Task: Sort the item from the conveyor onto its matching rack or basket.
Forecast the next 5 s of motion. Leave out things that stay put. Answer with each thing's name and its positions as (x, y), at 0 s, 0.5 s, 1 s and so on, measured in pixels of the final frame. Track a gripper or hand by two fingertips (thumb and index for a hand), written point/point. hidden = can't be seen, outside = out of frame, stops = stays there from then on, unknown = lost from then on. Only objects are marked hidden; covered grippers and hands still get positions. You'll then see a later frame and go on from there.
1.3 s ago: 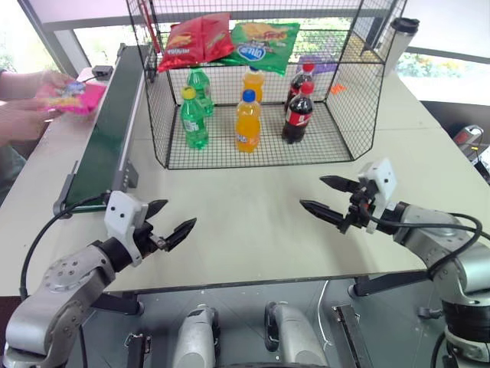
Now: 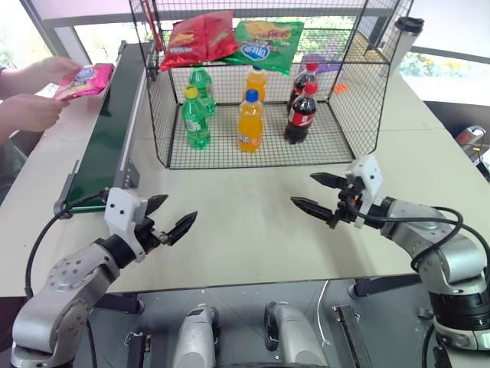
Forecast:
pink chip bag: (84, 82) (115, 67) (126, 74) (118, 96) (110, 120) (105, 142) (100, 148) (80, 140) (60, 126) (155, 106) (215, 111)
left gripper: (168, 195)/(198, 212) (168, 192)/(198, 208) (148, 183)/(182, 197) (90, 147)/(110, 150) (69, 138)/(76, 132) (80, 148)/(85, 139) (82, 151)/(78, 144) (63, 133)/(60, 133) (40, 98)/(44, 104) (132, 84)/(137, 90) (195, 86)/(200, 92)
right gripper: (310, 175)/(290, 198) (310, 174)/(289, 196) (308, 170)/(287, 191) (286, 155)/(267, 179) (275, 151)/(257, 176) (279, 151)/(260, 175) (283, 148)/(262, 171) (287, 140)/(267, 164) (291, 130)/(272, 153) (281, 125)/(269, 150) (263, 125)/(254, 141)
hand on the left: (74, 73)/(83, 67) (106, 57)/(113, 52) (81, 69)/(87, 63) outside outside outside outside outside outside outside outside
hand on the right: (69, 103)/(63, 109) (92, 80)/(99, 85) (52, 111)/(56, 121) outside (25, 162)/(15, 181) (27, 160)/(16, 183) (29, 160)/(16, 186) outside outside (21, 161)/(9, 186) outside

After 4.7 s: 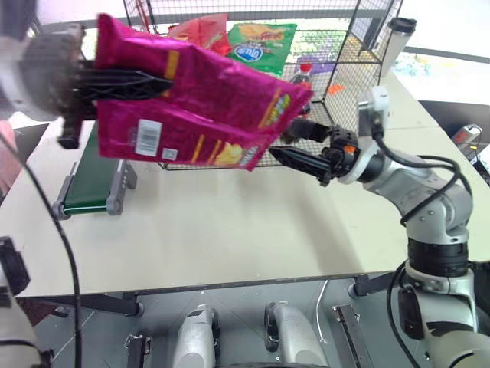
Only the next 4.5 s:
pink chip bag: (193, 98) (230, 120) (231, 123) (390, 58) (351, 15) (314, 27) (323, 11) (315, 19) (311, 38) (310, 38)
left gripper: (168, 78)/(174, 84) (212, 92)/(217, 97) (195, 91)/(204, 120) (190, 97)/(208, 126) (214, 114)/(237, 137) (208, 117)/(235, 136) (208, 124)/(235, 142) (208, 127)/(234, 145) (202, 126)/(229, 142) (195, 121)/(224, 136)
right gripper: (277, 123)/(268, 149) (253, 126)/(244, 135) (254, 127)/(248, 131) (404, 49)/(397, 53) (352, 21)/(347, 25) (316, 31)/(310, 34) (319, 18)/(301, 36) (310, 22)/(279, 53) (305, 23)/(271, 50) (309, 3)/(271, 28)
hand on the right: (21, 161)/(9, 186) outside outside outside (15, 170)/(2, 192) stops

